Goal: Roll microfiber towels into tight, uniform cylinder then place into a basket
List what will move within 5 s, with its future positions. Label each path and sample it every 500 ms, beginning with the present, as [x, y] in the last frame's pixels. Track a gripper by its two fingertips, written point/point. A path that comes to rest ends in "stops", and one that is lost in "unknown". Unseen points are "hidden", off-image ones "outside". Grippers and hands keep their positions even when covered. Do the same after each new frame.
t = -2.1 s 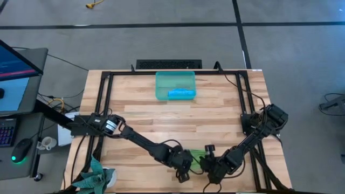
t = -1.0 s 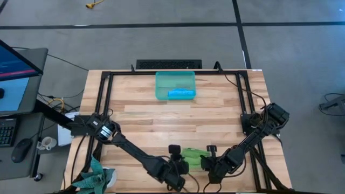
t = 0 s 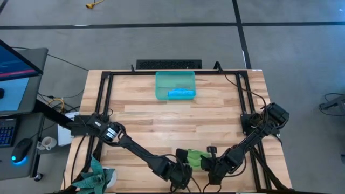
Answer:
green microfiber towel: [196, 160] [196, 161] [196, 164] [195, 173] [195, 178] stops
robot's left gripper: [188, 163]/[187, 171] [186, 158]/[184, 165] [184, 163]/[184, 166] [179, 186]/[179, 187] [180, 177]/[181, 178] [180, 174]/[181, 178] [180, 172]/[181, 177] [186, 177]/[186, 184] [194, 177]/[193, 184] [187, 175]/[187, 180] [182, 174]/[183, 177]
robot's right gripper: [206, 168]/[206, 167] [207, 169]/[207, 169] [208, 176]/[208, 175] outside [207, 184]/[207, 183] [207, 183]/[207, 182] [207, 183]/[207, 182] [207, 183]/[207, 182] [207, 182]/[207, 182] [207, 182]/[207, 181] [205, 181]/[205, 179]

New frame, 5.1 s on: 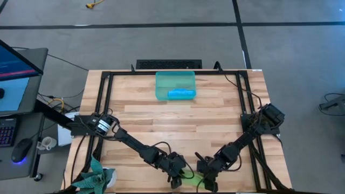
green microfiber towel: [193, 178] [193, 177] [194, 175] [194, 175] [194, 174] [195, 172] stops
robot's right gripper: [204, 181]/[204, 178] [203, 180]/[203, 177] [205, 175]/[205, 172] [204, 175]/[204, 171] [205, 177]/[205, 170] [207, 169]/[207, 164] [210, 172]/[209, 167] [208, 173]/[207, 168] [198, 170]/[198, 165] [200, 173]/[200, 168] [201, 173]/[201, 169]

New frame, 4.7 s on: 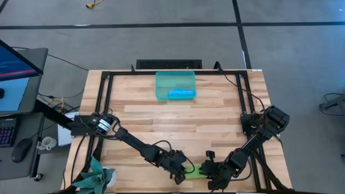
green microfiber towel: [195, 171] [195, 171] [195, 171] [195, 171] [195, 171] [195, 170] [194, 166] [192, 158] [191, 155] stops
robot's left gripper: [183, 170]/[184, 173] [183, 170]/[184, 174] [185, 168]/[186, 175] [191, 164]/[192, 172] [195, 174]/[196, 181] [188, 172]/[191, 178] [184, 169]/[187, 175] [183, 158]/[185, 163] [184, 153]/[185, 157] stops
robot's right gripper: [200, 174]/[200, 169] [202, 173]/[201, 169] [202, 173]/[201, 169] [202, 173]/[201, 168] [201, 172]/[201, 168] [201, 172]/[200, 168] [199, 169]/[199, 165] [197, 158]/[197, 154] [197, 153]/[197, 149] stops

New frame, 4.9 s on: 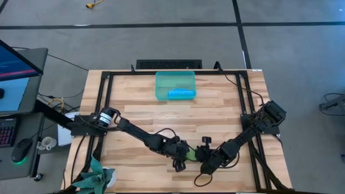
robot's left gripper: [184, 154]/[186, 158] [180, 151]/[181, 155] [179, 146]/[180, 151] [181, 146]/[183, 152] [180, 139]/[182, 147] [172, 147]/[175, 155] [178, 147]/[182, 154] [180, 150]/[184, 155] [181, 150]/[183, 154] stops

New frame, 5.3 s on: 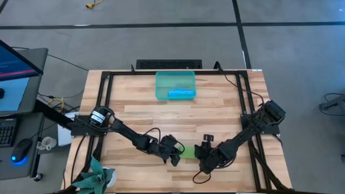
green microfiber towel: [192, 153] [192, 153] [192, 153] [192, 153] [192, 153] [192, 153] [192, 153] [192, 152] [192, 145] [187, 123] [183, 97]
robot's left gripper: [181, 151]/[181, 152] [181, 151]/[181, 152] [181, 151]/[181, 152] [181, 151]/[181, 152] [181, 151]/[181, 152] [181, 151]/[181, 152] [181, 151]/[182, 151] [182, 150]/[182, 150] [182, 142]/[182, 143] [178, 122]/[178, 123] [174, 97]/[174, 97]
robot's right gripper: [198, 155]/[199, 148] [208, 144]/[210, 138] [212, 150]/[214, 145] [207, 152]/[210, 147] [204, 152]/[208, 149] [200, 153]/[204, 150] [200, 154]/[202, 150] [201, 152]/[201, 152] [198, 146]/[198, 146] [193, 123]/[193, 122] [191, 95]/[191, 94]

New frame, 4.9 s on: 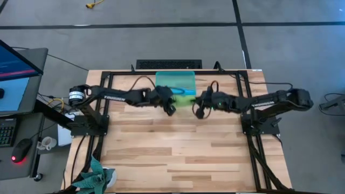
green microfiber towel: [184, 101] [180, 82] [179, 79] [181, 81] stops
robot's left gripper: [175, 102]/[175, 102] [170, 83]/[171, 83] [170, 80]/[170, 81] [171, 81]/[171, 81] [170, 80]/[171, 82] [171, 77]/[174, 81] [171, 76]/[173, 79] [170, 73]/[172, 77] [168, 73]/[170, 77] [173, 84]/[174, 87] [175, 88]/[175, 92]
robot's right gripper: [191, 101]/[191, 101] [186, 80]/[187, 80] [187, 78]/[187, 78] [190, 79]/[190, 79] [191, 81]/[191, 80] [191, 81]/[192, 79] [191, 81]/[195, 76] [185, 86]/[187, 81] [183, 85]/[186, 81] [185, 80]/[187, 76] [185, 91]/[186, 88]

